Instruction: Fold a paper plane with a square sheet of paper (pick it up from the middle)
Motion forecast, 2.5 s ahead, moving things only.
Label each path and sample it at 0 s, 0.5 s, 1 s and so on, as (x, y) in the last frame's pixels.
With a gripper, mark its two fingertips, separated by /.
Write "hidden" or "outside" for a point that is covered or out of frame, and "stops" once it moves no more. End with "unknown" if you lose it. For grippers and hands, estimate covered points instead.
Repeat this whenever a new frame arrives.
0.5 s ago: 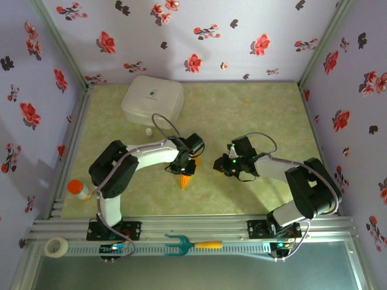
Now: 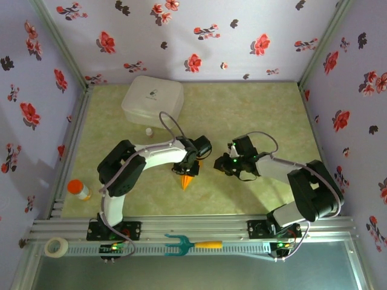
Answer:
robot's left gripper: (184, 173)/(190, 174) (184, 173)/(191, 174) (184, 173)/(191, 174) (184, 172)/(192, 172) (181, 160)/(191, 160) (121, 151)/(139, 146)
robot's right gripper: (215, 167)/(217, 169) (217, 162)/(220, 164) (218, 162)/(221, 163) (219, 162)/(221, 164) (224, 154)/(228, 157) (255, 135)/(273, 139)

